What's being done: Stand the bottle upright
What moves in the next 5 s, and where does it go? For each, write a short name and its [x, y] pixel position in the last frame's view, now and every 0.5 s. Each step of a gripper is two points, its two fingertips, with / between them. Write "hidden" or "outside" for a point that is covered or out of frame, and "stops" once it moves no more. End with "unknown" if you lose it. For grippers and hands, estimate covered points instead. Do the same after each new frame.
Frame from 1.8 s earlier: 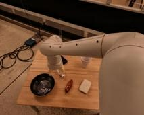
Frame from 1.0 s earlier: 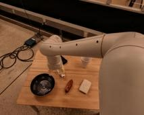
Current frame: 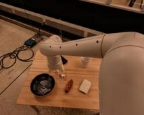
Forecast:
robot's right gripper: [51, 76]/[65, 74] [51, 76]/[65, 74] [51, 75]/[65, 74] [53, 73]/[66, 71] [55, 72]/[66, 68] [55, 71]/[65, 67] [54, 70]/[64, 66] [54, 70]/[64, 66] [55, 71]/[64, 67] [55, 71]/[65, 67] [56, 72]/[63, 69]

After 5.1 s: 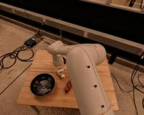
clear plastic bottle with white cap: [60, 71] [60, 69] [60, 67] [60, 63] [60, 58] [61, 53] [60, 55] [60, 57] [61, 57] [62, 53] [61, 58]
robot's right gripper: [57, 72]/[62, 70] [60, 72]/[60, 71] [60, 68]/[61, 68] [60, 65]/[61, 65] [62, 59]/[63, 60] [62, 55]/[63, 55] [62, 57]/[62, 58] [62, 59]/[62, 60] [61, 59]/[62, 60] [62, 56]/[62, 57] [62, 61]/[62, 61]

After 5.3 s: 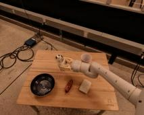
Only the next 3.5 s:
clear plastic bottle with white cap: [61, 62] [59, 66] [58, 69] [58, 70] [59, 70] [59, 70] [60, 70] [61, 69]
robot's right gripper: [61, 64]/[61, 65] [59, 67]/[59, 68] [58, 70]/[58, 71] [58, 71]/[58, 72] [59, 69]/[57, 73] [61, 66]/[57, 76] [62, 65]/[57, 77] [62, 65]/[57, 77]

